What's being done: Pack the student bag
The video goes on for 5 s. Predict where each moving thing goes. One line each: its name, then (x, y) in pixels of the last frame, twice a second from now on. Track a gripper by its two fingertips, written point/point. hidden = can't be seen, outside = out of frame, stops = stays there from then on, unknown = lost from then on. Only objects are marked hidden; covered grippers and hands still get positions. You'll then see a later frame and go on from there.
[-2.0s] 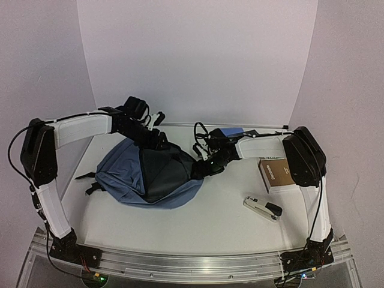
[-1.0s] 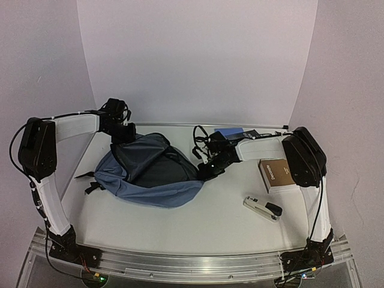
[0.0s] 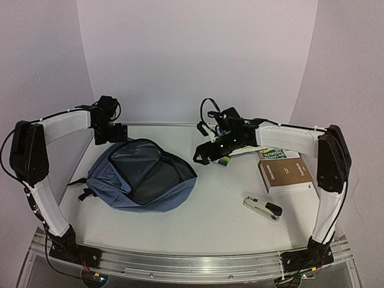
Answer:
brown and white Decorate Furniture book: (286, 175) (286, 175) (286, 175) (286, 175) (286, 175) (283, 176) (263, 181) (250, 178) (244, 161) (229, 150) (209, 141)
robot's left gripper: (106, 142)/(126, 140) (128, 139)/(148, 137) (110, 182)/(128, 178) (109, 156)/(131, 149) (124, 146)/(145, 139) (141, 145)/(161, 140) (172, 155)/(187, 151) (174, 158)/(190, 153) (179, 131)/(198, 126) (169, 141)/(187, 132) (169, 140)/(185, 125)
robot's right gripper: (195, 160)/(210, 154) (200, 155)/(216, 147) (222, 152)/(238, 141) (272, 147)/(289, 144) (287, 155)/(303, 153) (289, 170)/(303, 168) (273, 175)/(282, 178) (273, 167)/(273, 167) (265, 145)/(266, 145) (254, 124)/(254, 124) (221, 143)/(221, 143)

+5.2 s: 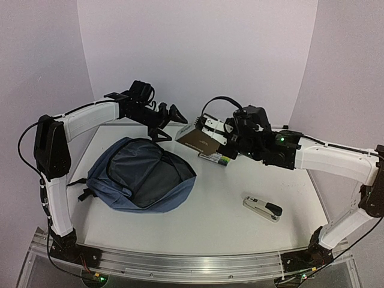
brown and white Decorate Furniture book: (202, 138) (206, 120) (200, 118) (197, 113) (184, 124) (183, 154) (184, 180) (187, 186) (189, 177) (195, 158) (208, 145)
robot's left gripper: (172, 139)/(187, 122) (176, 128)/(187, 107) (178, 119)/(185, 98) (179, 109)/(181, 99) (170, 113)/(174, 106) (176, 141)/(180, 137) (183, 158)/(185, 157) (188, 161)/(189, 160) (186, 157)/(189, 156) (145, 128)/(161, 123) (137, 151)/(148, 152)
robot's right gripper: (216, 132)/(216, 132) (210, 121)/(210, 121) (200, 123)/(200, 123) (198, 142)/(202, 126) (212, 155)/(221, 123) (225, 146)/(231, 132) (226, 162)/(224, 156) (220, 165)/(216, 164) (216, 167)/(214, 167) (223, 138)/(225, 141) (232, 131)/(237, 136)

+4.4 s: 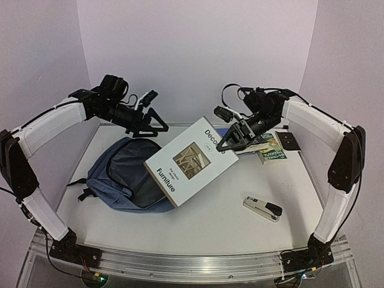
blue backpack: (140, 176) (140, 176) (140, 176) (139, 176) (144, 174) (150, 174) (155, 175) (161, 177) (160, 171) (161, 169) (165, 169)
brown and white Decorate Furniture book: (191, 162) (204, 149) (216, 136) (216, 137) (212, 141) (204, 149) (191, 162) (179, 176) (175, 171) (176, 169) (171, 171)
robot's left gripper: (158, 135)/(168, 130) (137, 136)/(150, 136) (137, 163)/(150, 167) (140, 171)/(149, 174) (148, 166)/(148, 166) (154, 152)/(154, 152) (160, 153)/(160, 153) (162, 152)/(162, 152) (159, 144)/(159, 144) (160, 142)/(160, 142) (166, 143)/(166, 143)
robot's right gripper: (218, 149)/(219, 151) (232, 128)/(236, 133) (233, 135)/(237, 140) (234, 136)/(238, 141) (232, 135)/(236, 140) (218, 151)/(222, 155) (196, 167)/(200, 170) (189, 161)/(199, 161) (212, 155)/(224, 159) (197, 160)/(207, 166) (184, 170)/(188, 174)

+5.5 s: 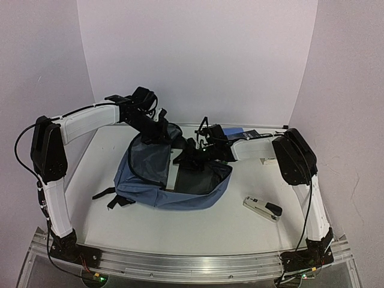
blue backpack: (170, 170) (169, 169) (169, 167) (169, 165) (159, 170) (156, 172) stops
robot's left gripper: (172, 143)/(172, 143) (170, 140)/(170, 140) (172, 140)/(172, 140) (173, 141)/(173, 141) (160, 152)/(163, 151) (153, 155)/(163, 152) (150, 151)/(161, 147) stops
robot's right gripper: (174, 163)/(178, 167) (179, 166)/(185, 172) (167, 176)/(171, 180) (159, 163)/(165, 168) (188, 135)/(199, 143) (234, 131)/(248, 138) (241, 141)/(254, 153) (238, 145)/(248, 158) (238, 144)/(244, 154) (241, 146)/(246, 156) (244, 148)/(246, 153)

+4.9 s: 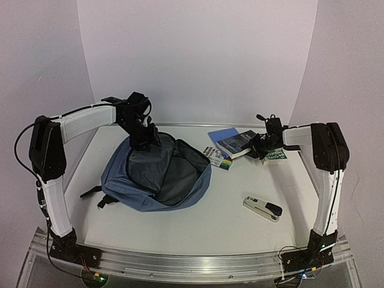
dark Nineteen Eighty-Four book: (240, 144) (240, 140) (241, 135) (241, 131) (232, 129) (227, 135) (210, 143) (182, 161) (170, 164) (166, 171) (165, 174)
robot's left gripper: (150, 150)/(161, 146) (150, 150)/(160, 146) (153, 148)/(157, 147) (151, 138)/(166, 137) (162, 160)/(176, 165) (166, 159)/(169, 160) (165, 152)/(165, 152) (157, 147)/(157, 147) (154, 148)/(154, 148) stops
robot's right gripper: (243, 148)/(246, 154) (246, 148)/(247, 150) (247, 145)/(249, 147) (247, 132)/(249, 134) (242, 132)/(243, 134) (236, 138)/(237, 140) (219, 145)/(220, 147) (190, 167)/(192, 168) (178, 166)/(180, 168) (174, 172)/(176, 174) (168, 163)/(180, 173)

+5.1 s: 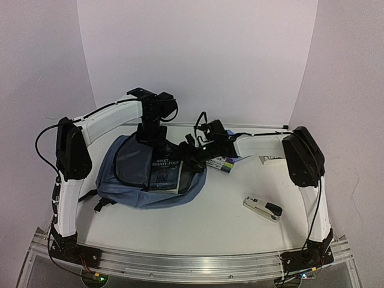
blue backpack: (151, 171) (150, 172) (149, 172) (150, 173) (152, 174) (152, 174) (153, 173) (153, 172) (158, 173) (161, 175) (161, 175)
dark Nineteen Eighty-Four book: (164, 174) (166, 174) (166, 174) (167, 175) (169, 176) (169, 176) (169, 176) (170, 174) (174, 172) (178, 174) (178, 174)
robot's right gripper: (171, 158)/(183, 168) (193, 145)/(204, 148) (197, 168)/(204, 169) (199, 156)/(199, 156) (196, 158)/(204, 160) (191, 174)/(201, 176) (200, 176)/(200, 176) (202, 155)/(202, 155) (217, 161)/(217, 161) (209, 152)/(221, 149) (202, 157)/(209, 155)

